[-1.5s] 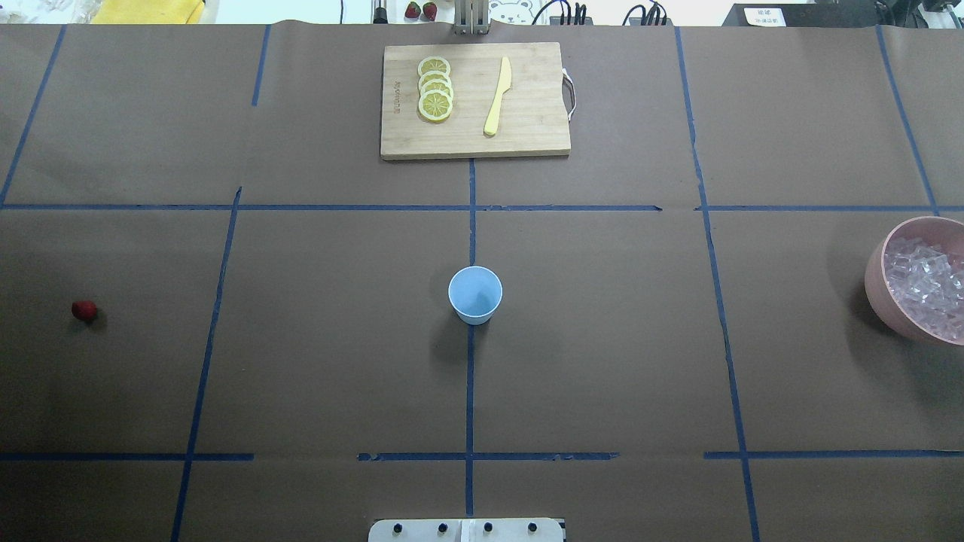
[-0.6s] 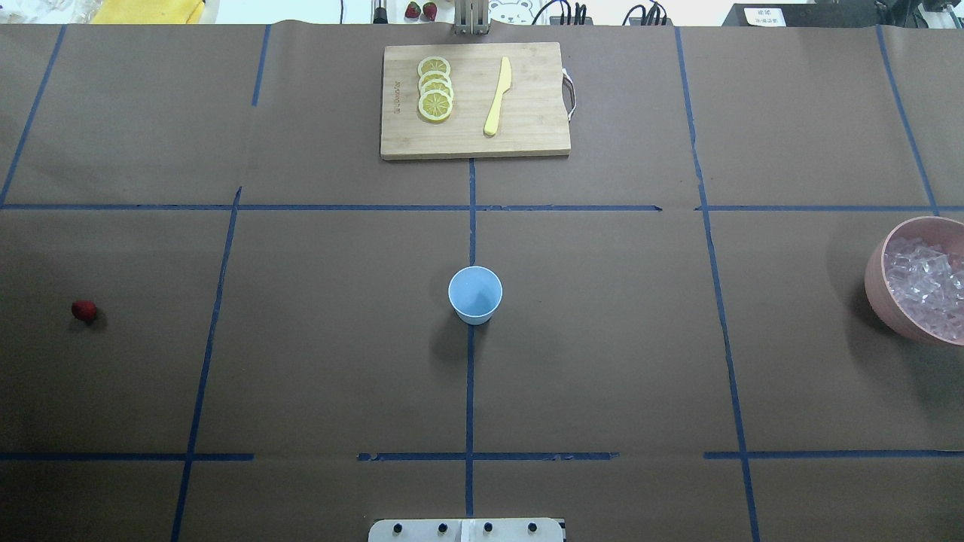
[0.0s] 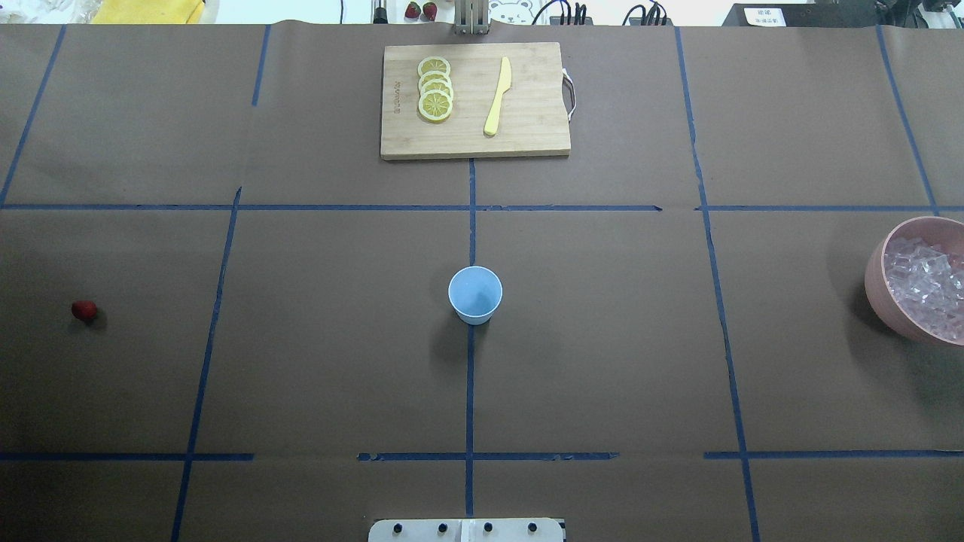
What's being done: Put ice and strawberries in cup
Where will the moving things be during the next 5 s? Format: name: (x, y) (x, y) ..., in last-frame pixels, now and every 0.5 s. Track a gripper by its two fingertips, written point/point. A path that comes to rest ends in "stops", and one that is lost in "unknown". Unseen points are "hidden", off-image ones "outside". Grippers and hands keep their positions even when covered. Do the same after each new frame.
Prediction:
robot's right gripper: outside outside outside outside outside (957, 308)/outside (935, 312)/outside (913, 295)/(962, 293) (907, 287)/(957, 290) (905, 291)/(951, 293) (911, 294)/(937, 295)

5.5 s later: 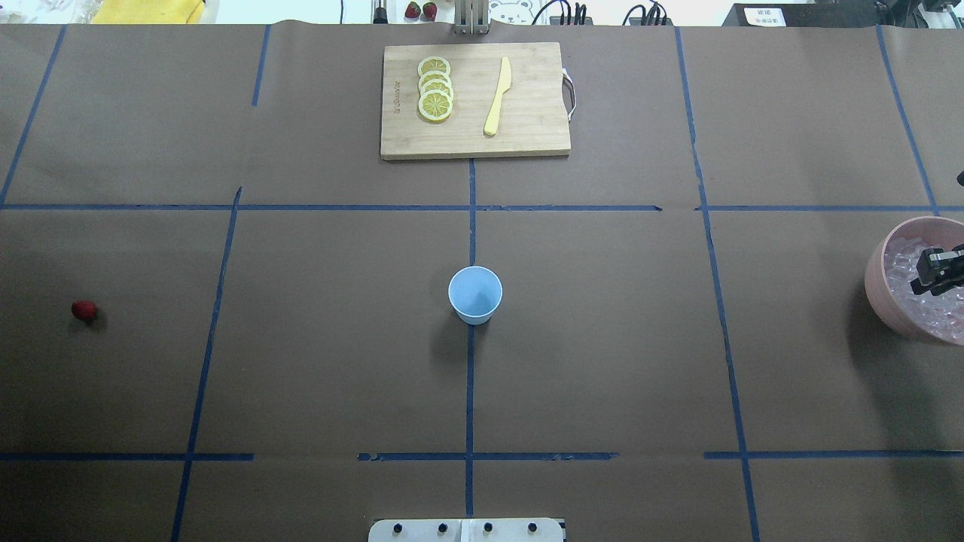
clear ice cube: (920, 286) (864, 275) (808, 265) (662, 275) (499, 304) (466, 308) (463, 306) hidden (476, 300) stops
robot's right gripper: (913, 289)/(927, 289) (913, 283)/(927, 283) (857, 264)/(871, 268) (650, 269)/(664, 277) (485, 303)/(498, 312) (459, 302)/(472, 310) (463, 299)/(476, 307) (452, 290)/(490, 313) (530, 258)/(572, 283) (693, 262)/(740, 273) (841, 274)/(889, 266)

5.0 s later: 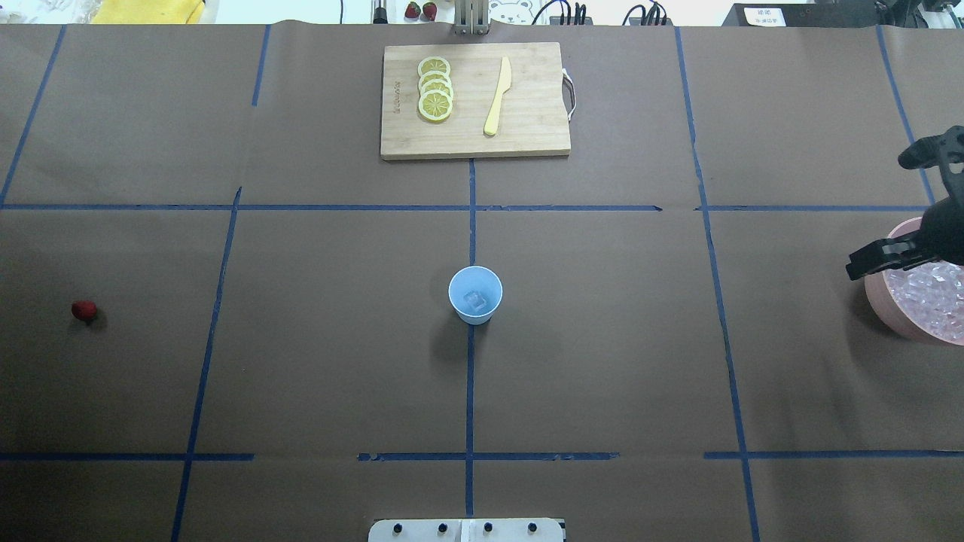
clear ice cube: (953, 288) (953, 288) (953, 288) (953, 288) (953, 288) (953, 288) (953, 288) (953, 288) hidden hidden (961, 262)
robot's right gripper: (849, 274)/(897, 265) (920, 281)/outside (942, 286)/outside (955, 295)/outside (954, 295)/outside (949, 291)/outside (950, 292)/outside (954, 291)/outside (959, 287)/outside outside outside

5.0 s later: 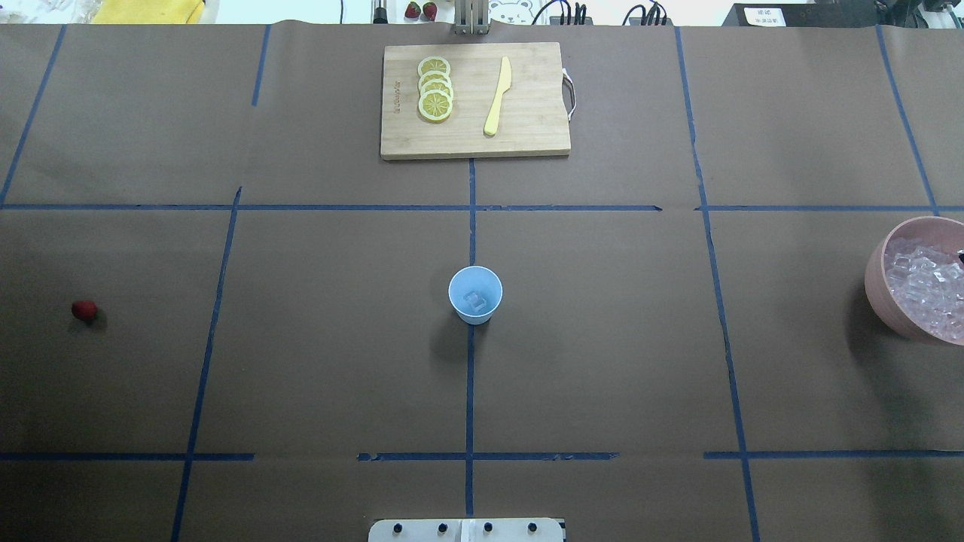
clear ice cube: (961, 262) (810, 251) (692, 264) (506, 291) (472, 297) (473, 298) stops
robot's right gripper: (960, 263)/outside (810, 251)/(824, 251) (601, 280)/(615, 285) (488, 293)/(501, 300) (471, 296)/(483, 303) (457, 287)/(497, 308) (462, 279)/(507, 304) (521, 273)/(565, 299) (671, 272)/(712, 294) (835, 282)/(884, 302) (931, 276)/outside

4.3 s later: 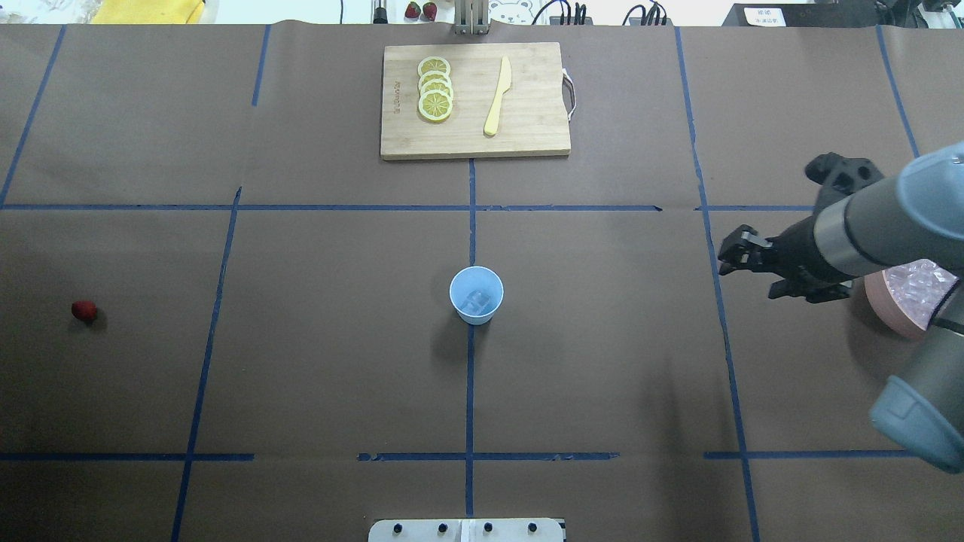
clear ice cube: (947, 271) (947, 271) (947, 271) (947, 271) (947, 271) (948, 275) (949, 278) (950, 269) (884, 256) (720, 263) (594, 274)
robot's right gripper: (782, 276)/(829, 296) (913, 282)/outside (932, 258)/outside (937, 263)/outside (936, 264)/outside (936, 267)/outside (943, 275)/(955, 284) (943, 259)/(955, 267) (888, 245)/(899, 254) (687, 258)/(696, 268) (514, 277)/(525, 288)

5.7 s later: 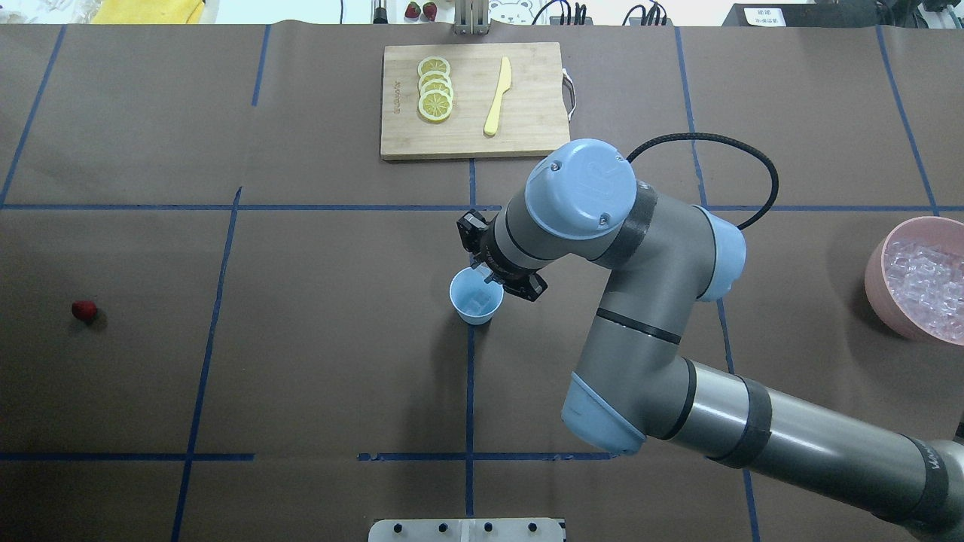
clear ice cube: (484, 273) (472, 290) (477, 306) stops
robot's left gripper: outside outside outside outside (21, 318)/(75, 317) (44, 312)/(98, 314) (63, 305)/(113, 306) (72, 304)/(113, 305) (72, 309)/(109, 311) (73, 317)/(100, 318) (83, 313)/(99, 314)
robot's right gripper: (472, 273)/(482, 283) (462, 284)/(483, 306) (466, 263)/(498, 295) (582, 245)/(629, 294) (675, 250)/(728, 296) stops

